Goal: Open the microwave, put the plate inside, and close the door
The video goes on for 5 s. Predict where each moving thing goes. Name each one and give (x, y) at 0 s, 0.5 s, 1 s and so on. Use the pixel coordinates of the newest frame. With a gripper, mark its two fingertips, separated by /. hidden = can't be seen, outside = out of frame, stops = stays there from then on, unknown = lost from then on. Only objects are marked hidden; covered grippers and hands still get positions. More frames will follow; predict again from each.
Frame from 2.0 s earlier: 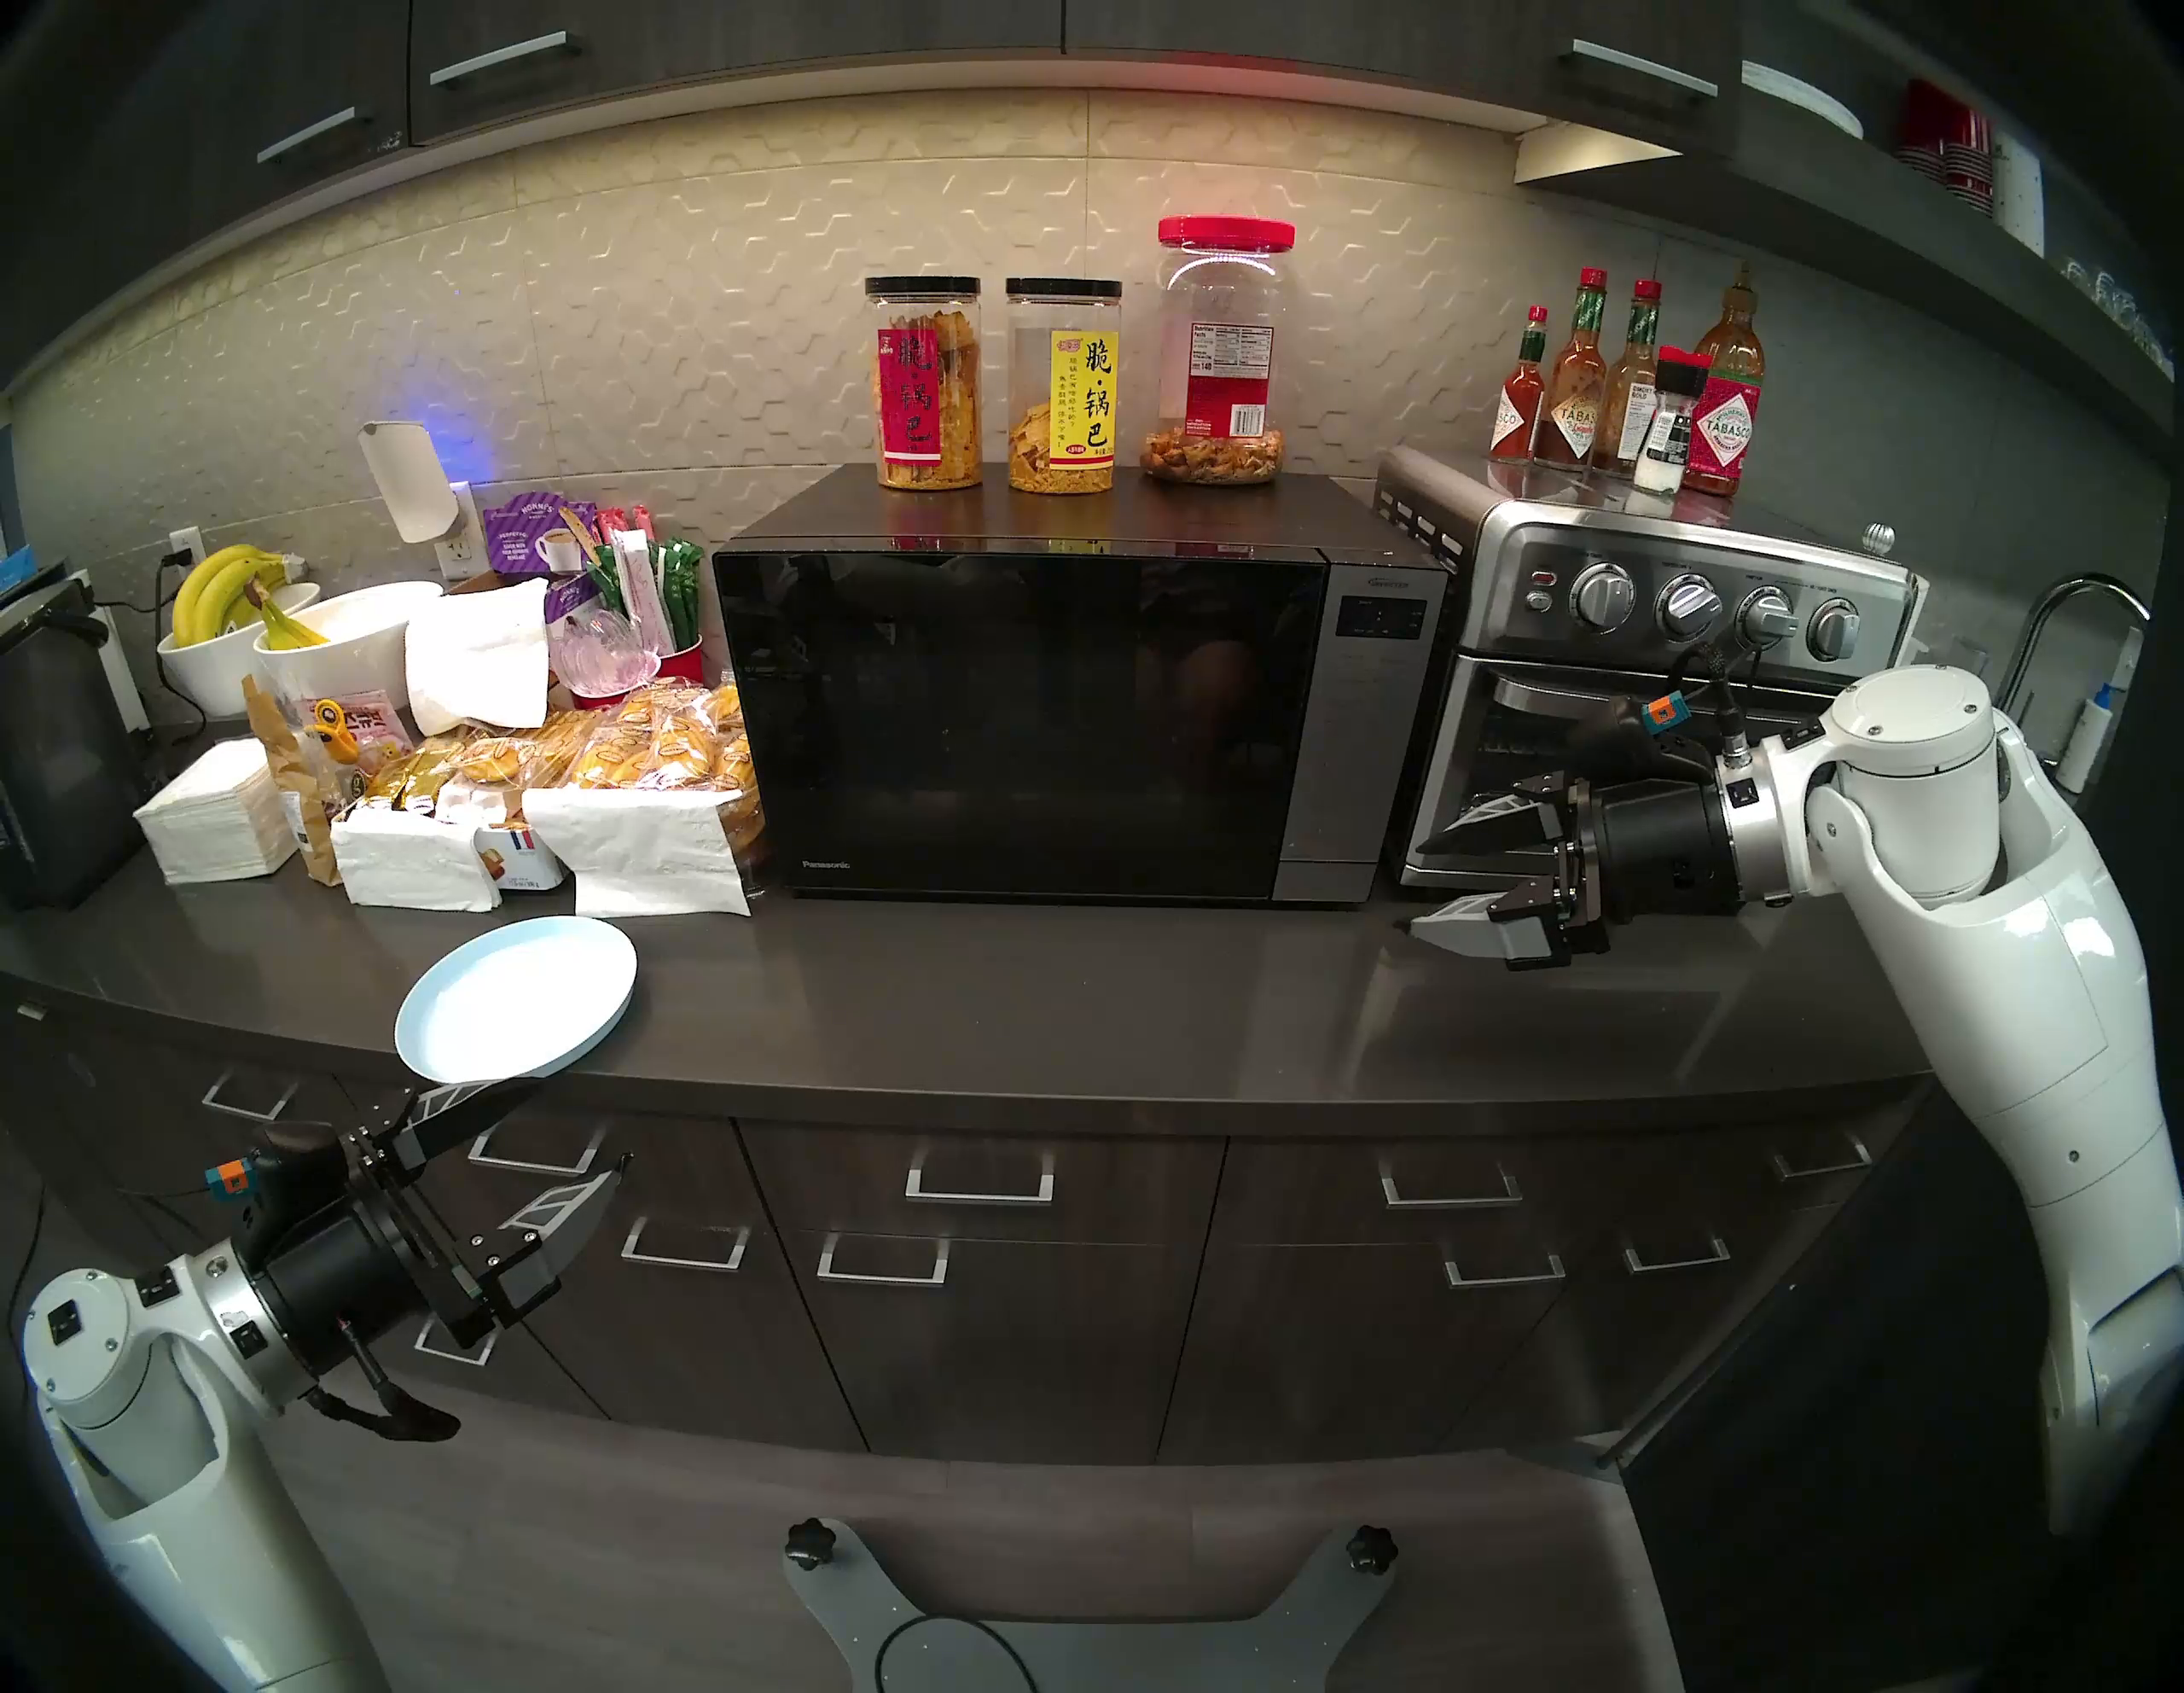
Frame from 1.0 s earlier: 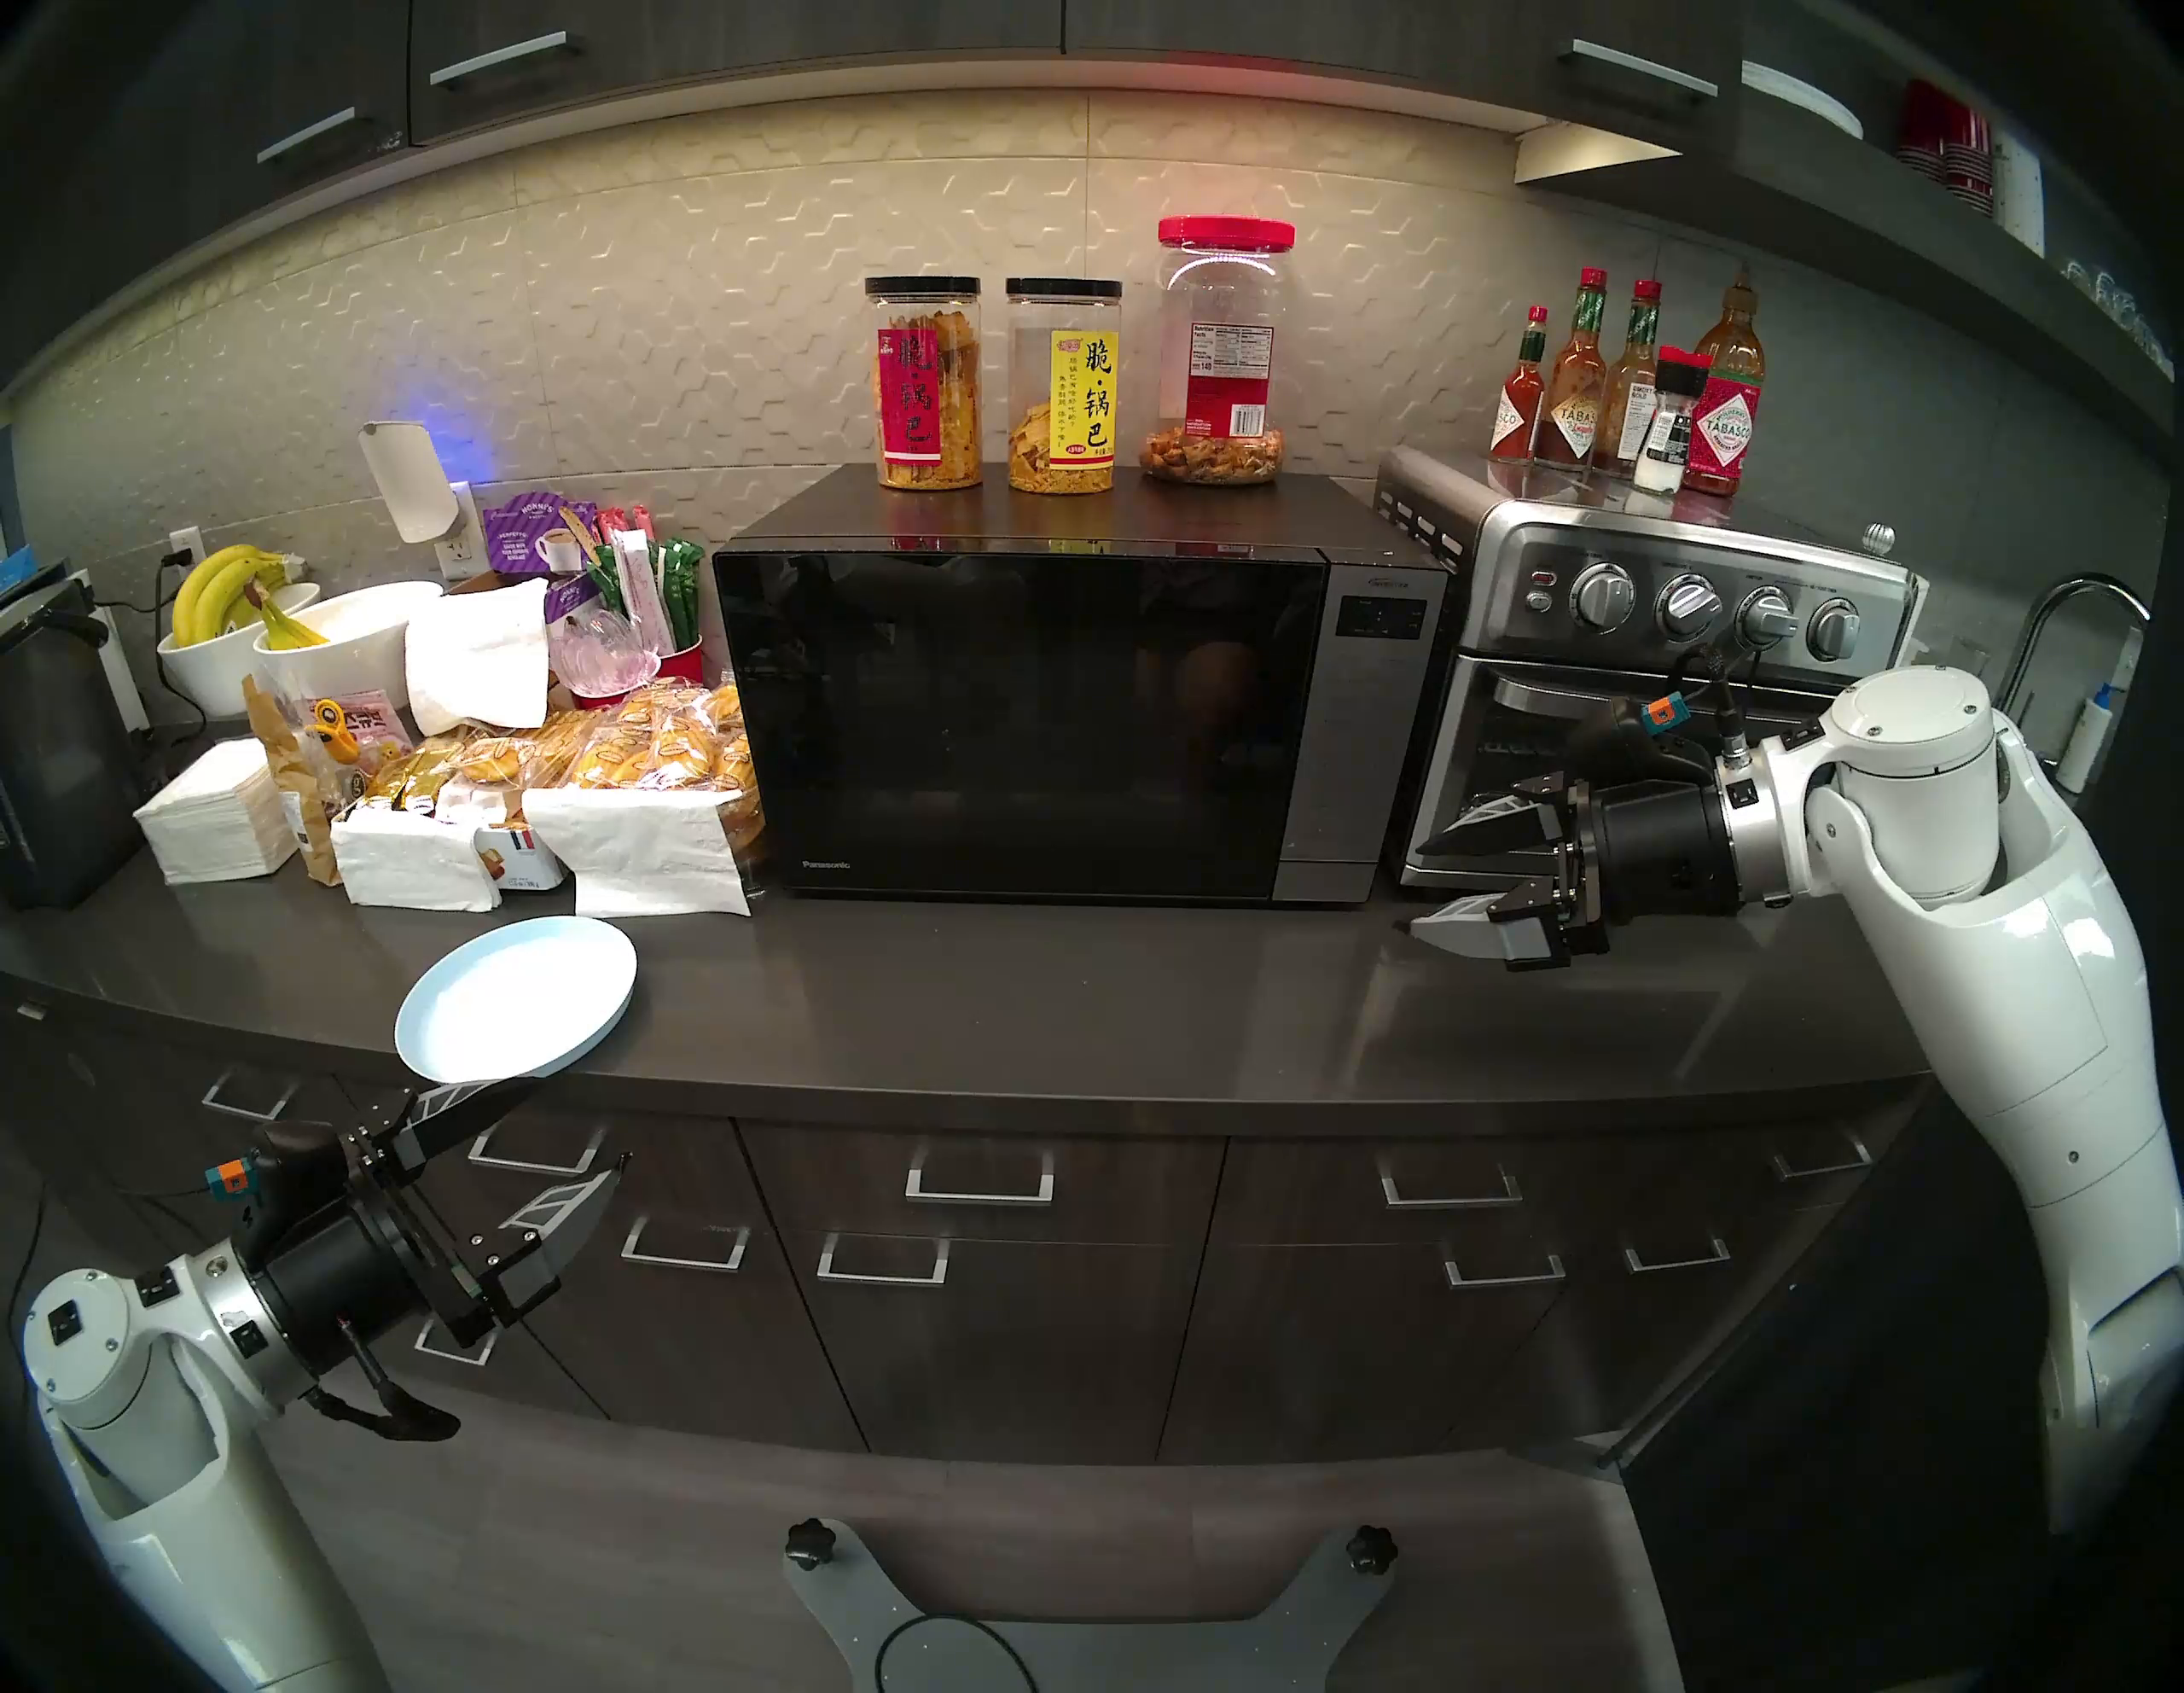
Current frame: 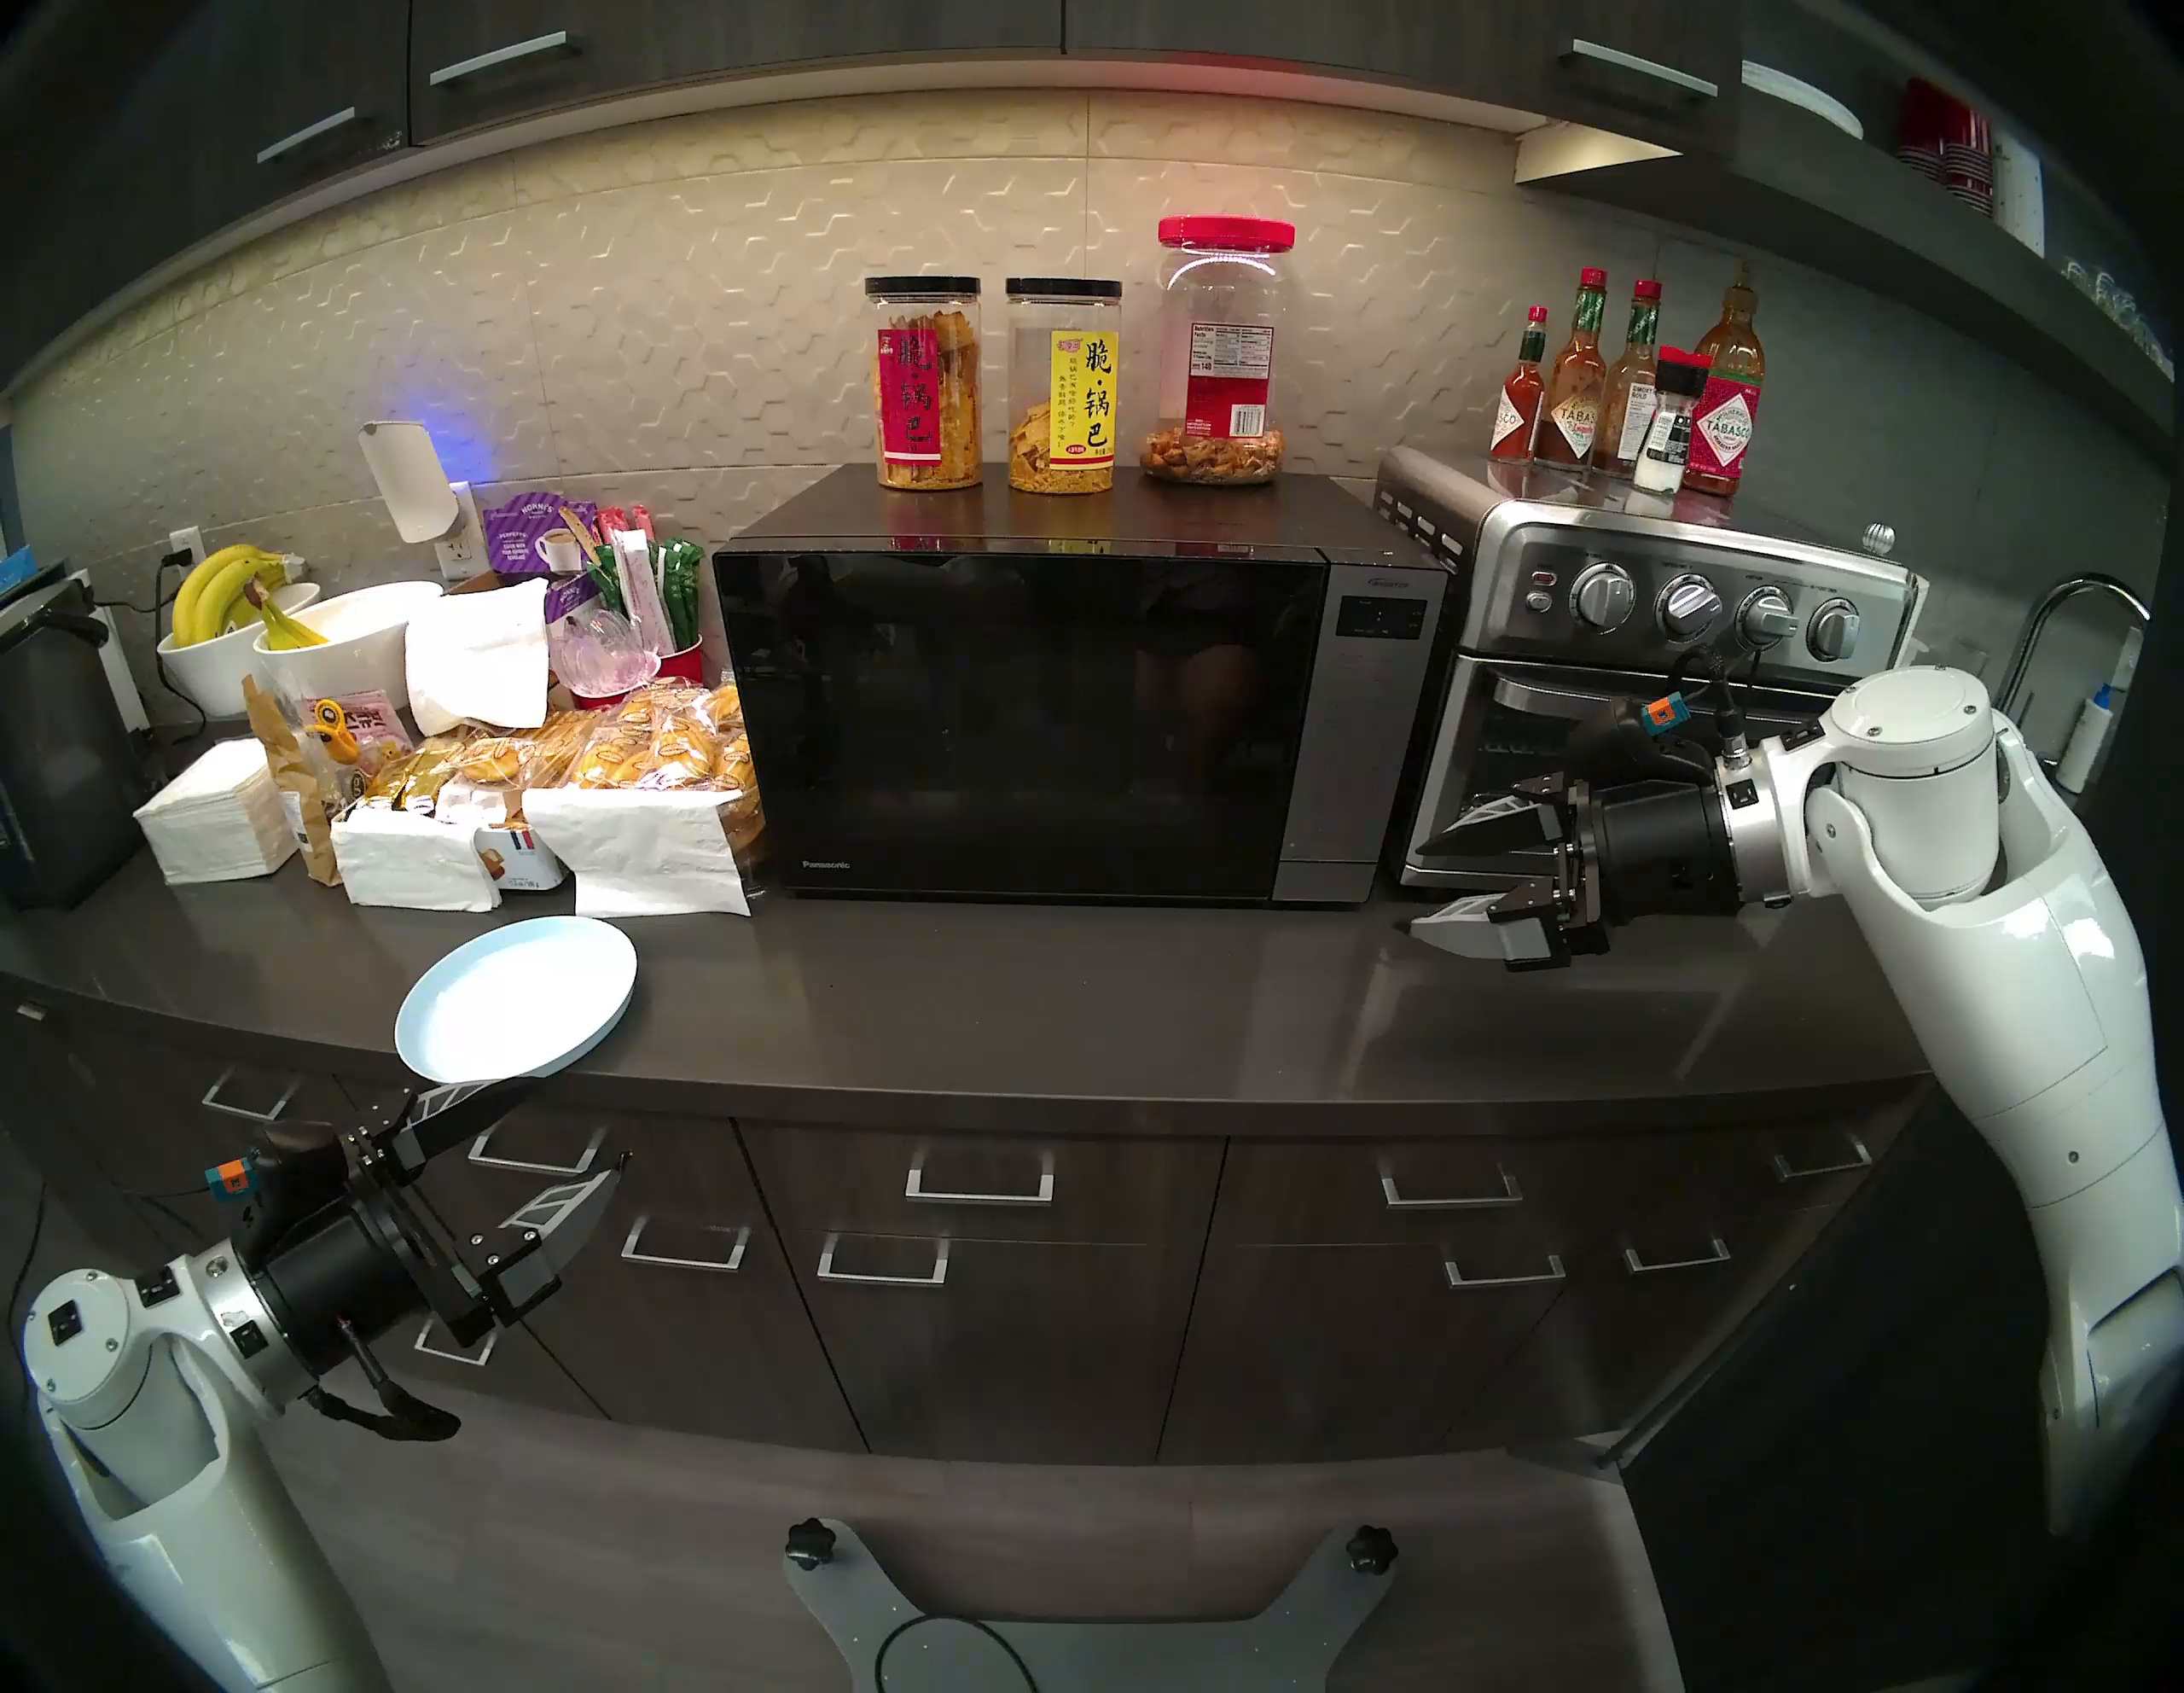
robot's right gripper: (1429, 856)/(1406, 929) (1429, 857)/(1405, 930) (1412, 892)/(1385, 963) (1412, 908)/(1375, 973) (1409, 927)/(1368, 987) (1398, 936)/(1360, 977) (1383, 930)/(1363, 947) (1373, 925)/(1353, 939) (1364, 937)/(1348, 945) (1349, 931)/(1347, 932) (1344, 921)/(1342, 922)

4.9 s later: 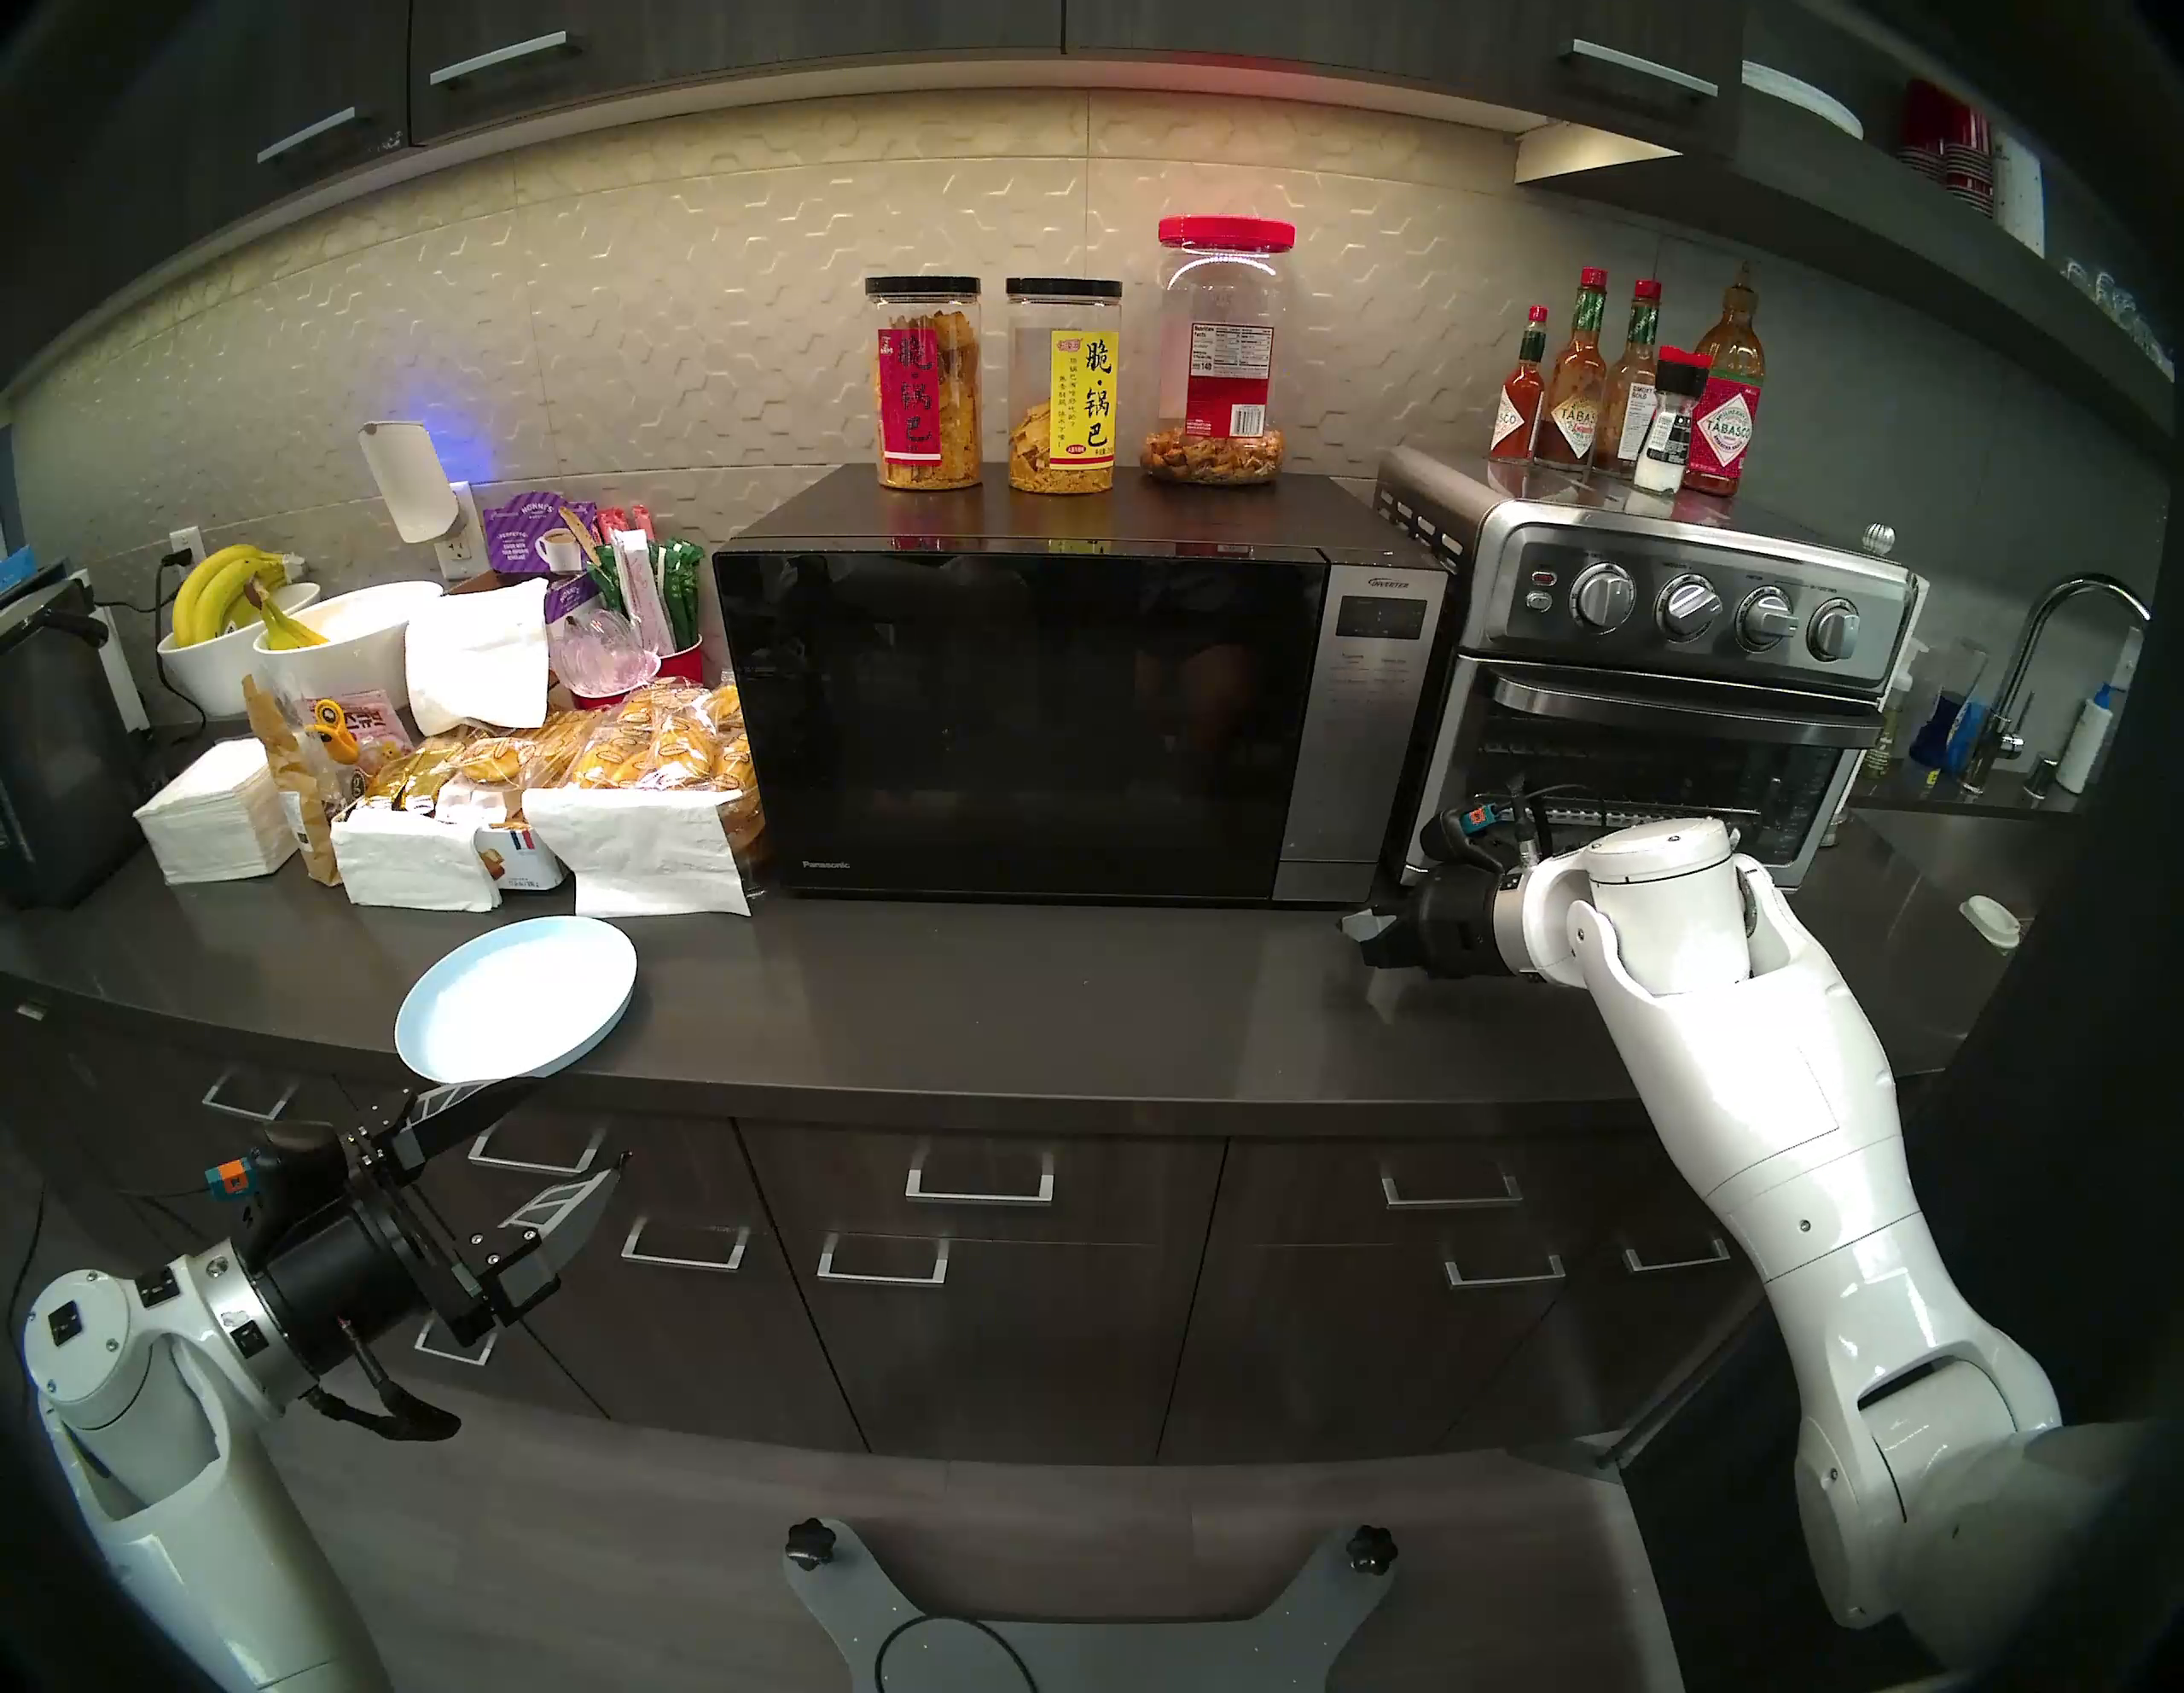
black microwave door: (1024, 727) (1024, 727) (1024, 727) (1024, 727) (1024, 728) (1024, 730) (1022, 743) (1019, 769) stops
robot's right gripper: (1347, 927)/(1344, 927) (1344, 899)/(1341, 900) (1346, 889)/(1343, 890) (1346, 894)/(1344, 895) (1343, 895)/(1341, 896) (1340, 891)/(1337, 892) (1337, 883)/(1334, 884) (1325, 888)/(1322, 889) (1331, 914)/(1329, 915) stops

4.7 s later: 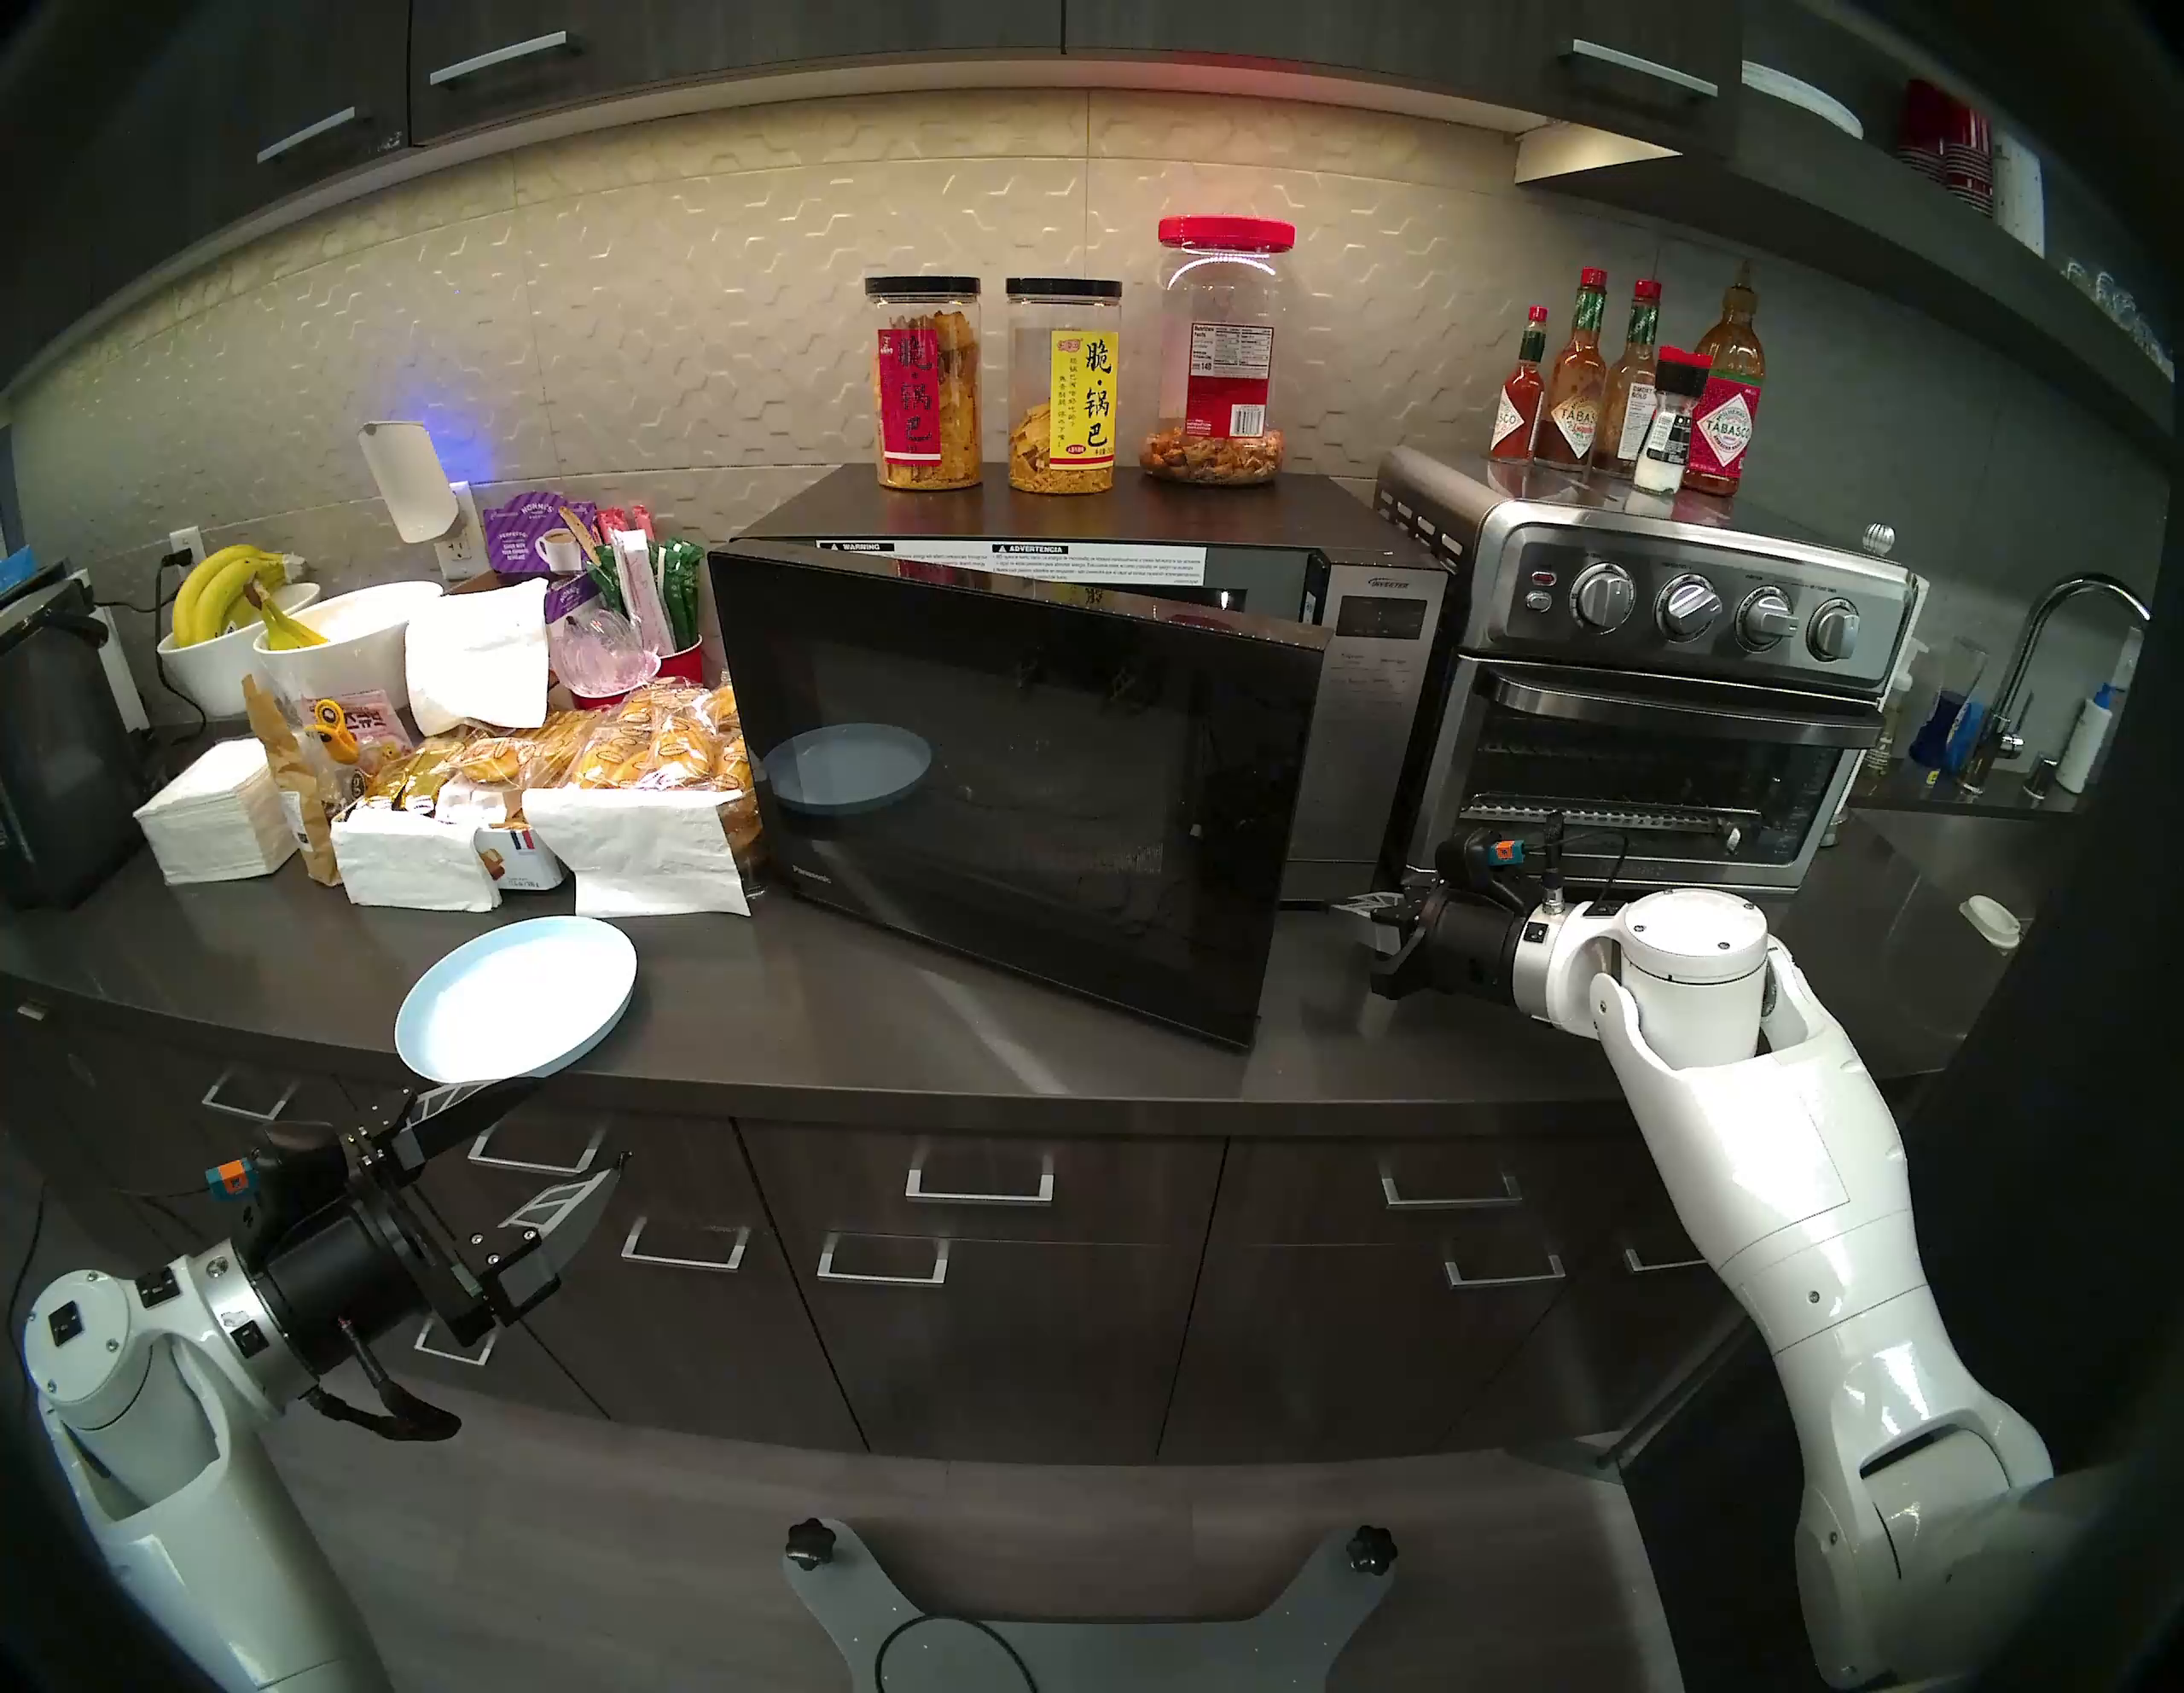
black microwave door: (1017, 785) (1017, 785) (1017, 785) (1017, 785) (1017, 785) (1014, 792) (1010, 802) (1003, 812) (996, 823) (983, 836) (959, 860)
robot's right gripper: (1332, 911)/(1330, 912) (1306, 911)/(1303, 913) (1281, 907)/(1278, 909) (1277, 909)/(1275, 911) (1259, 917)/(1256, 920) (1238, 944)/(1236, 946) (1234, 972)/(1233, 975) (1223, 1008)/(1222, 1011) (1197, 1018)/(1196, 1021) (1162, 1051)/(1161, 1054) (1151, 1106)/(1150, 1110)

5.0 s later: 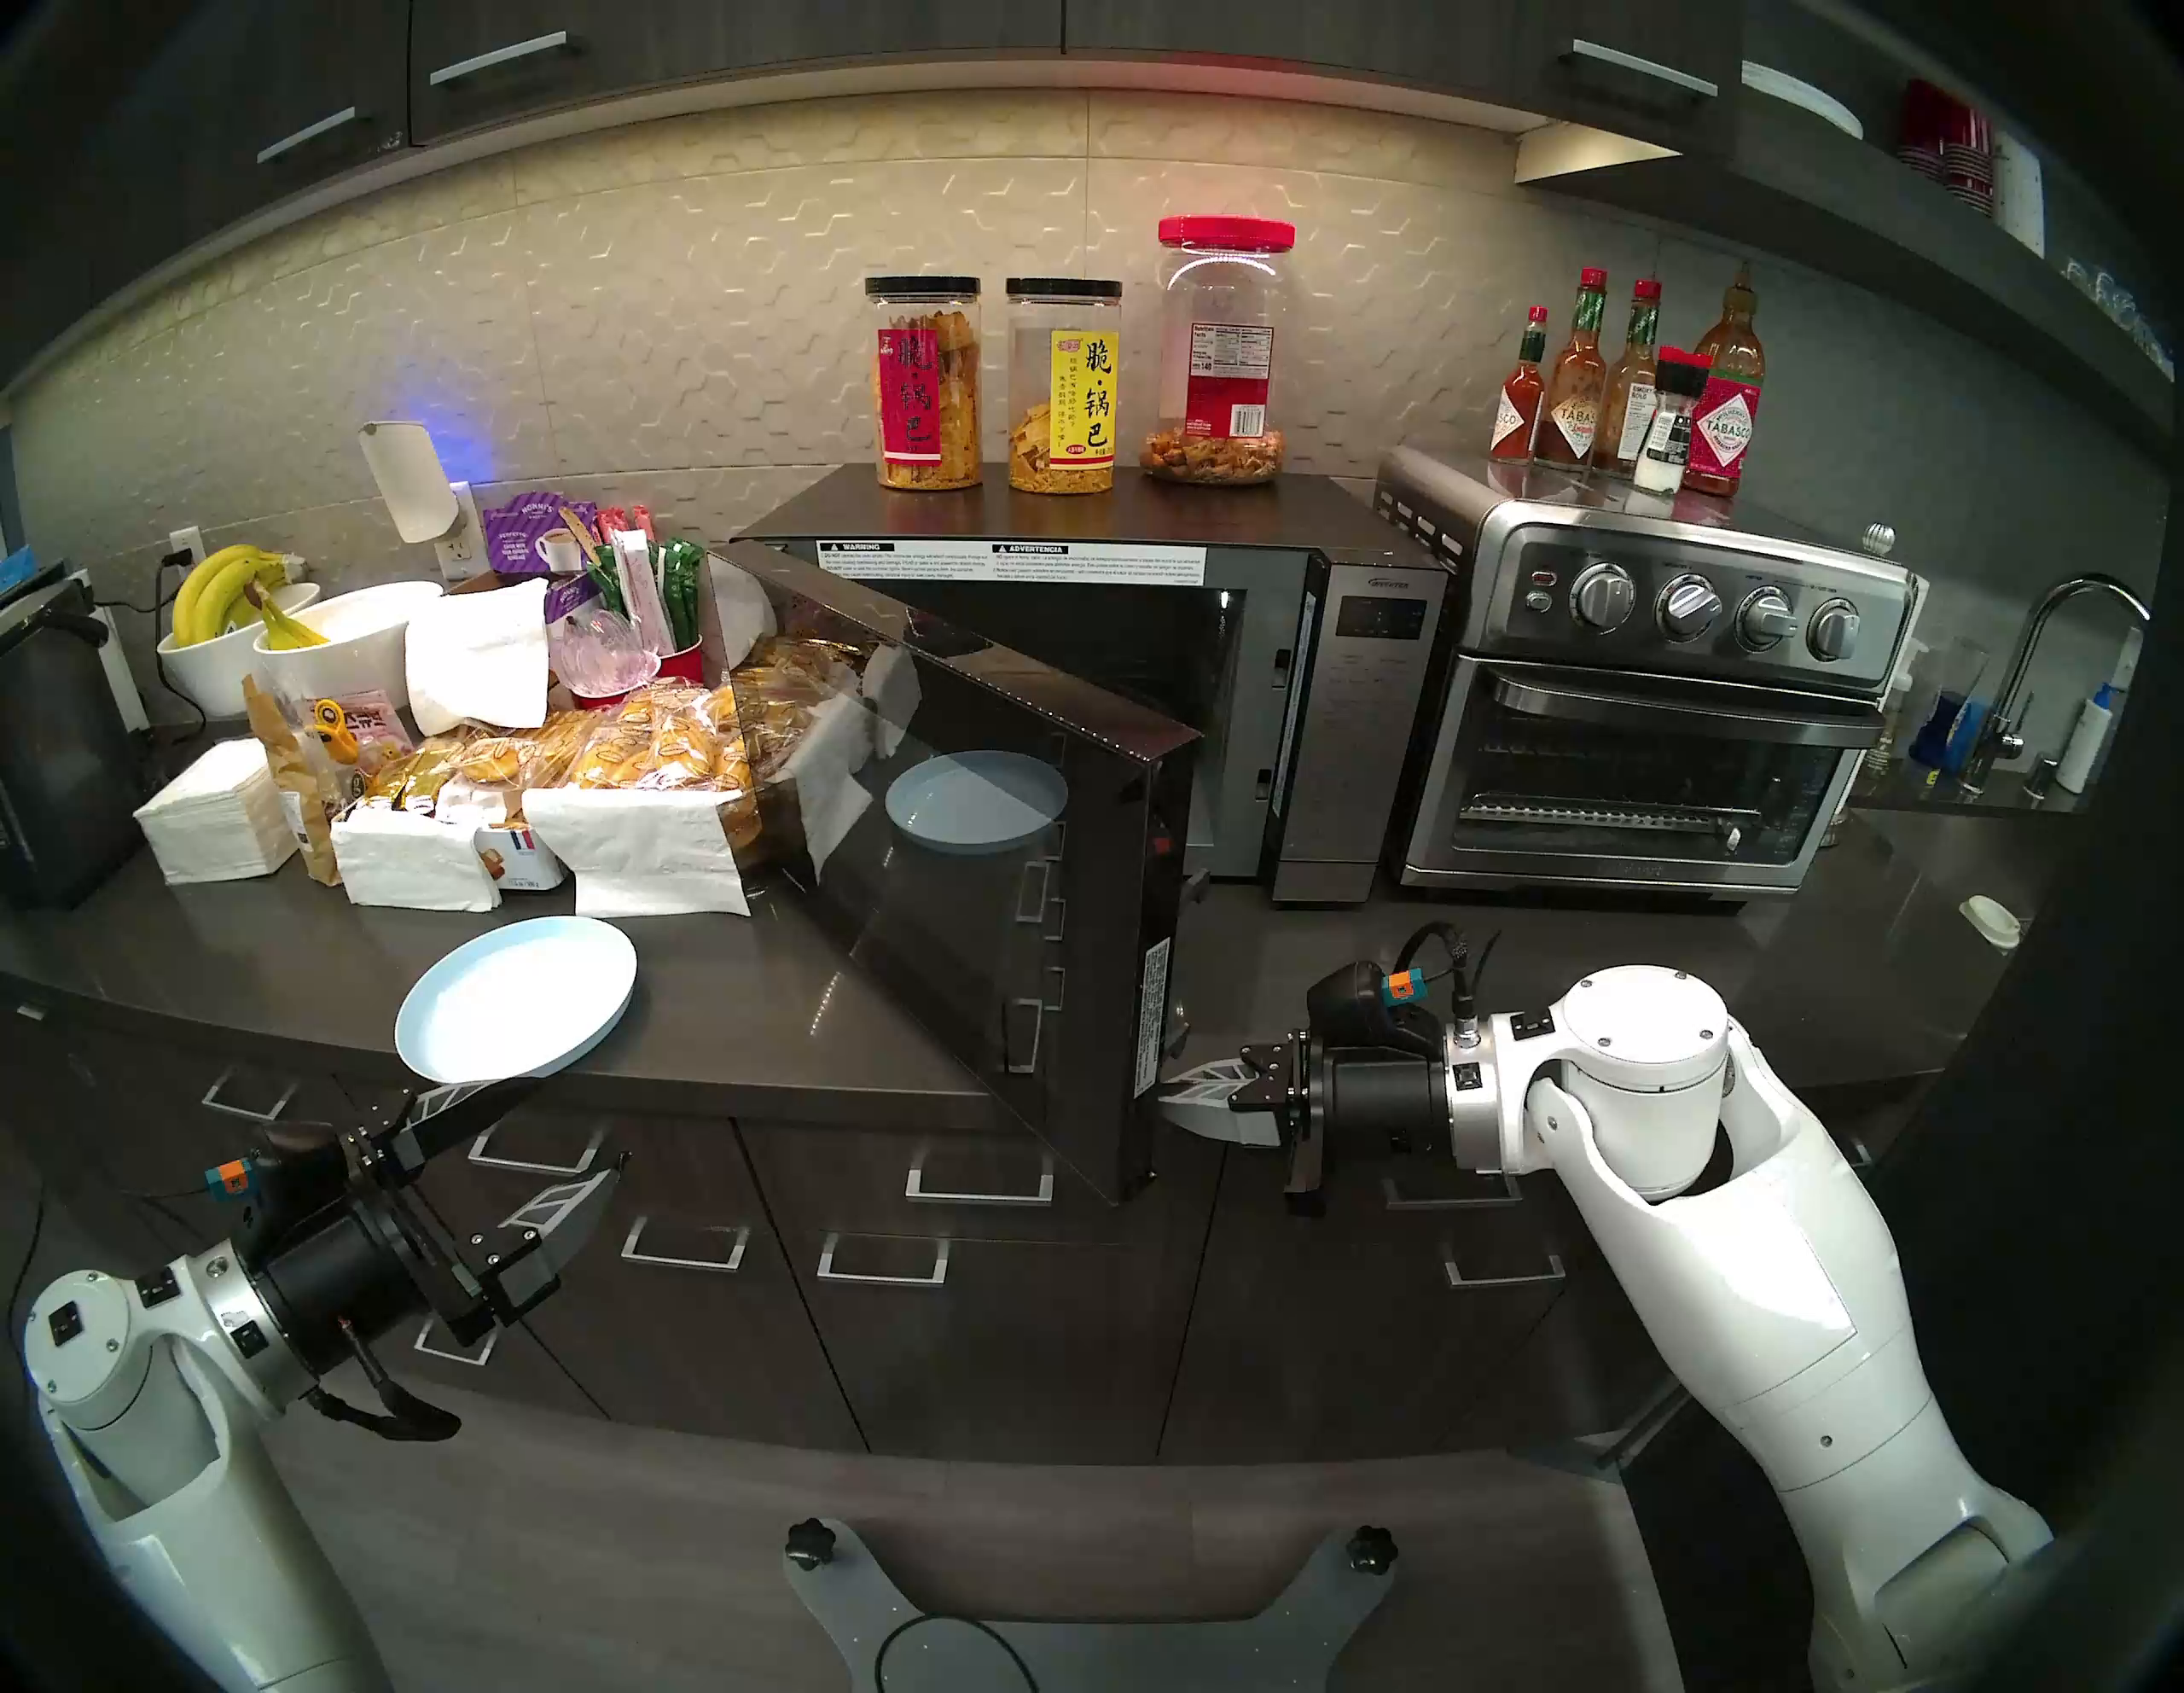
black microwave door: (959, 860) (928, 877) (914, 886) (884, 898) (832, 913) (782, 923) (750, 930) (648, 943) (626, 946) stops
robot's right gripper: (1151, 1106)/(1150, 1110) (1111, 1143)/(1110, 1146) (1075, 1160)/(1074, 1164) (1033, 1182)/(1032, 1186) (961, 1229)/(960, 1234) (916, 1249)/(914, 1253) (891, 1241)/(889, 1246) (787, 1285)/(785, 1291) (781, 1265)/(779, 1270) (879, 1198)/(877, 1202) (970, 1144)/(968, 1148)

